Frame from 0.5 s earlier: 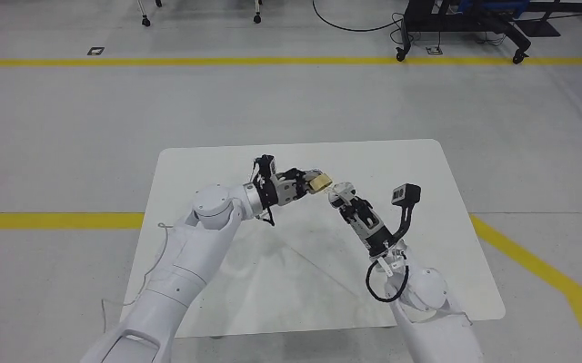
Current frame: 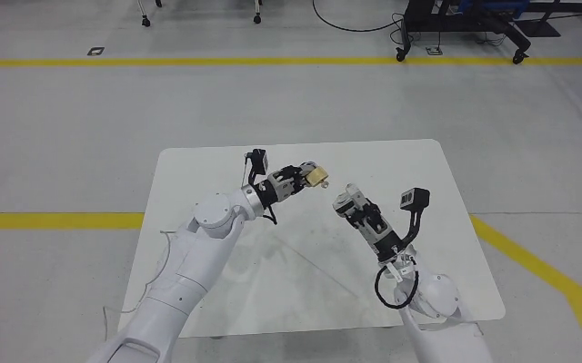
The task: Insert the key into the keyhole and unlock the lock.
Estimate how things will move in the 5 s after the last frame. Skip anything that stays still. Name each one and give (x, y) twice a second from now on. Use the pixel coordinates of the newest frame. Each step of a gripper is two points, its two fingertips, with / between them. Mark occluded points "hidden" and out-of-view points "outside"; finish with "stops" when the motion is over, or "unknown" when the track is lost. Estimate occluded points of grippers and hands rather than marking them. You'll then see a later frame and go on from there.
brass padlock: (314, 174) (315, 176) (316, 178) (317, 180) (318, 179) (318, 191) (302, 209) (279, 214) (283, 221) (287, 220) (291, 219)
small silver key: (324, 184) (325, 187) (326, 189) (326, 191) (328, 189) (327, 202) (307, 221) (284, 225) (287, 233) (290, 233) (292, 233)
robot's left gripper: (316, 166)/(316, 166) (313, 164)/(313, 164) (320, 170)/(320, 169) (319, 168)/(319, 168) (317, 168)/(317, 168) (312, 167)/(312, 167) (310, 210)/(311, 210) (261, 204)/(261, 204) (290, 210)/(291, 210) (261, 201)/(293, 196) (168, 170)/(210, 155)
robot's right gripper: (351, 186)/(339, 196) (349, 183)/(322, 212) (329, 189)/(327, 191) (328, 189)/(328, 190) (333, 190)/(333, 191) (360, 183)/(352, 189) (407, 172)/(373, 193) (407, 172)/(373, 193) (407, 172)/(373, 193) (407, 172)/(373, 193) (404, 173)/(387, 185)

